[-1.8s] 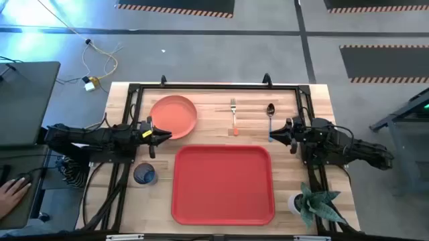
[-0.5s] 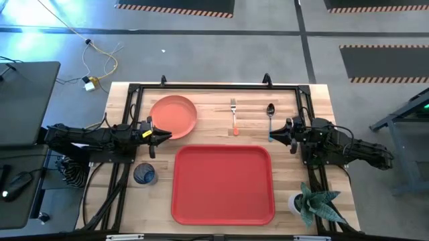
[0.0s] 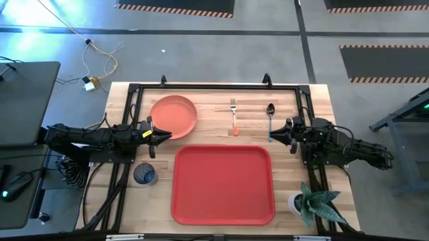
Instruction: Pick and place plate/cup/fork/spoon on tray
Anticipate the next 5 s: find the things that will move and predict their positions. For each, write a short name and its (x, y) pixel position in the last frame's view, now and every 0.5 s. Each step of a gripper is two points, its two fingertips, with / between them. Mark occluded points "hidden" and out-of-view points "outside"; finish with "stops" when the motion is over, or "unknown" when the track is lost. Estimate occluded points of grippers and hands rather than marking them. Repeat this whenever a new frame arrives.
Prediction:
robot's left gripper: (172, 134)/(172, 136) (172, 134)/(172, 136) (172, 134)/(172, 136) (172, 134)/(172, 136) (171, 132)/(172, 134) (167, 120)/(168, 121) (161, 112)/(161, 113) (150, 103)/(150, 105) (159, 100)/(160, 102) (172, 97)/(173, 98) (173, 102)/(174, 103)
robot's right gripper: (269, 136)/(269, 134) (269, 136)/(269, 134) (269, 136)/(269, 134) (269, 136)/(269, 134) (269, 133)/(269, 131) (278, 112)/(278, 111) (289, 99)/(289, 98) (286, 91)/(288, 90) (282, 87)/(285, 86) (276, 96)/(281, 95) (270, 109)/(277, 107)

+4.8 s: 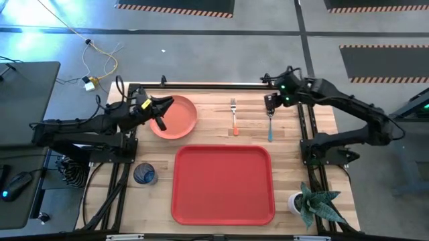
spoon with blue handle: (270, 123) (270, 123) (270, 123) (270, 123) (270, 123) (270, 123) (270, 123) (262, 118) (260, 137) (258, 156) (256, 173)
robot's right gripper: (270, 101)/(277, 100) (271, 118)/(277, 117) (269, 122)/(275, 121) (268, 120)/(275, 120) (269, 123)/(275, 123) (271, 122)/(271, 122) (268, 123)/(268, 123) (261, 115)/(261, 115) (259, 126)/(259, 126) (256, 154)/(256, 154) (255, 172)/(255, 172)

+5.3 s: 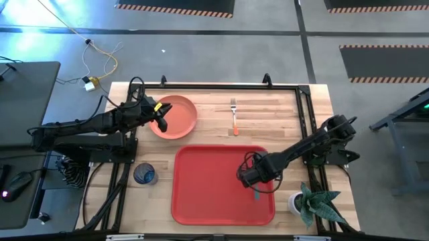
robot's right gripper: (256, 176)/(256, 176) (255, 177)/(255, 177) (256, 179)/(256, 179) (256, 181)/(257, 181) (256, 182)/(256, 182) (253, 182)/(258, 182) (254, 182)/(259, 183) (254, 183)/(259, 183) (250, 165)/(255, 165) (238, 143)/(243, 142) (237, 132)/(243, 131)

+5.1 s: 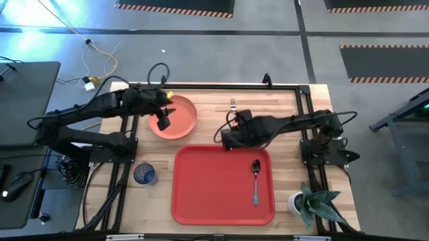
round salmon-pink plate: (173, 117) (173, 117) (173, 117) (173, 117) (173, 117) (173, 117) (173, 117) (175, 115) (184, 117) (193, 124) (208, 135)
robot's left gripper: (173, 104)/(175, 110) (173, 118)/(176, 122) (176, 125)/(179, 129) (181, 132)/(184, 136) (183, 133)/(186, 137) (182, 133)/(185, 138) (183, 136)/(183, 137) (181, 135)/(181, 135) (184, 134)/(184, 134) (184, 144)/(184, 144) (191, 152)/(191, 152)
robot's right gripper: (237, 128)/(242, 127) (232, 112)/(237, 110) (234, 106)/(239, 104) (237, 105)/(242, 102) (238, 105)/(243, 102) (238, 105)/(243, 102) (238, 105)/(243, 102) (238, 103)/(243, 101) (239, 96)/(244, 94) (240, 89)/(245, 87) (240, 89)/(245, 87)

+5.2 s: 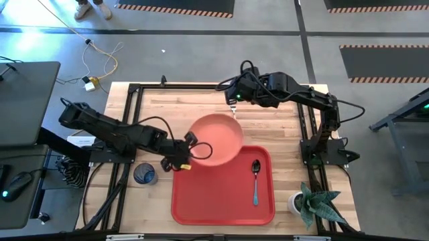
round salmon-pink plate: (215, 140) (222, 159) (224, 171) (223, 175) (222, 178) (222, 185) stops
robot's left gripper: (192, 156)/(192, 156) (194, 168)/(194, 168) (198, 177)/(198, 177) (197, 182)/(197, 182) (196, 183)/(196, 183) (195, 189)/(195, 189) (197, 187)/(196, 188) (198, 186)/(195, 187) (193, 186)/(190, 187) (197, 187)/(194, 188) (195, 181)/(193, 183)
robot's right gripper: (240, 89)/(245, 88) (239, 91)/(244, 91) (236, 94)/(242, 94) (236, 97)/(241, 97) (238, 99)/(243, 98) (238, 98)/(244, 98) (238, 100)/(243, 99) stops

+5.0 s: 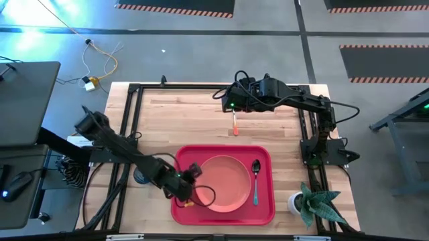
robot's left gripper: (195, 181)/(193, 183) (182, 153)/(181, 157) (176, 122)/(176, 125) (172, 106)/(173, 109) (169, 99)/(170, 102) stops
robot's right gripper: (237, 103)/(243, 102) (237, 106)/(242, 106) (239, 102)/(244, 100) (240, 96)/(245, 95) (234, 106)/(238, 104) (232, 112)/(236, 110) (230, 111)/(234, 109) (230, 114)/(233, 112) (230, 115)/(234, 113) (231, 117)/(235, 115) (234, 116)/(235, 116)

